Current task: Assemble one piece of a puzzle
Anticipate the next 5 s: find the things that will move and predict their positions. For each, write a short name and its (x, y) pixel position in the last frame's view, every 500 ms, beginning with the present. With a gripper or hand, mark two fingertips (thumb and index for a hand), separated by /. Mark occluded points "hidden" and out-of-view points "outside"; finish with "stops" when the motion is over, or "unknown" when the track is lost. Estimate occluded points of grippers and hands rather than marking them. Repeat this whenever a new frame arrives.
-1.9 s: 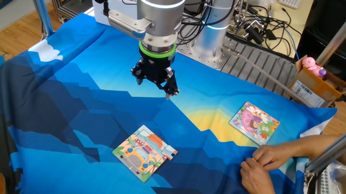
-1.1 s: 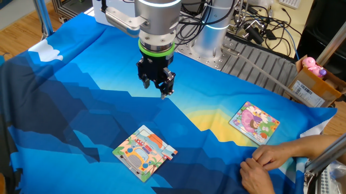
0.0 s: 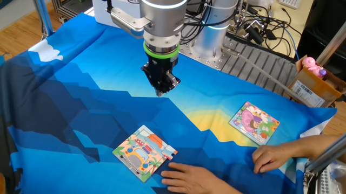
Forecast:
car picture puzzle board: (143, 153) (142, 152) (138, 149) stops
small light blue puzzle piece: (169, 152) (168, 148) (163, 144) stops
hand on the left: (169, 165)/(162, 174) (167, 160)/(158, 170) (163, 154)/(154, 165) (163, 152)/(156, 158) (239, 150)/(231, 152) (272, 154)/(263, 150) (285, 158)/(276, 149) stops
hand on the right: (261, 171)/(255, 172) (261, 171)/(255, 172) (261, 171)/(255, 172) (261, 171)/(255, 172) (263, 169)/(256, 170) (277, 174)/(256, 173) (290, 178)/(255, 176) stops
gripper: (160, 95)/(160, 95) (163, 98)/(163, 98) (167, 106)/(167, 106) (163, 120)/(163, 120) (161, 127)/(161, 127) (165, 132)/(165, 132) (166, 133)/(165, 132) (171, 138)/(159, 131) (173, 139)/(158, 129) (173, 138)/(158, 130) (172, 142)/(157, 134)

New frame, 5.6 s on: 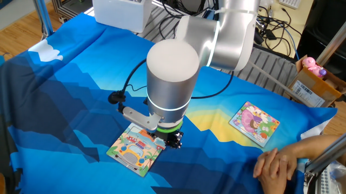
small light blue puzzle piece: (162, 143) (162, 143) (162, 143) (161, 143) (161, 143) (161, 143) (161, 143) (161, 143) (155, 139) (145, 137) (137, 135)
gripper: (171, 146)/(156, 138) (171, 145)/(157, 138) (172, 144)/(157, 136) (172, 144)/(157, 137) (169, 143)/(160, 138) (169, 143)/(160, 138) (170, 143)/(160, 138) (169, 143)/(160, 138) (160, 139)/(151, 134) (148, 138)/(139, 133) (141, 135)/(133, 130)

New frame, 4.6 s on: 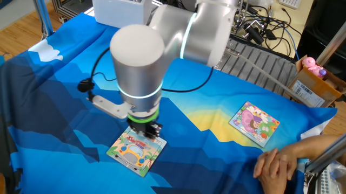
small light blue puzzle piece: (142, 136) (136, 134) (134, 132) (134, 130) stops
gripper: (148, 138)/(139, 133) (141, 135)/(133, 130) (140, 134)/(131, 129) stops

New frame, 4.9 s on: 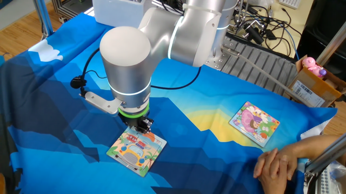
gripper: (141, 132)/(133, 128) (141, 132)/(133, 128) (141, 132)/(133, 128) (141, 133)/(132, 128) (141, 132)/(132, 127) (142, 132)/(133, 127) (138, 131)/(135, 129) (136, 132)/(136, 132) (137, 134)/(137, 134) (136, 134)/(136, 134) (137, 127)/(134, 125)

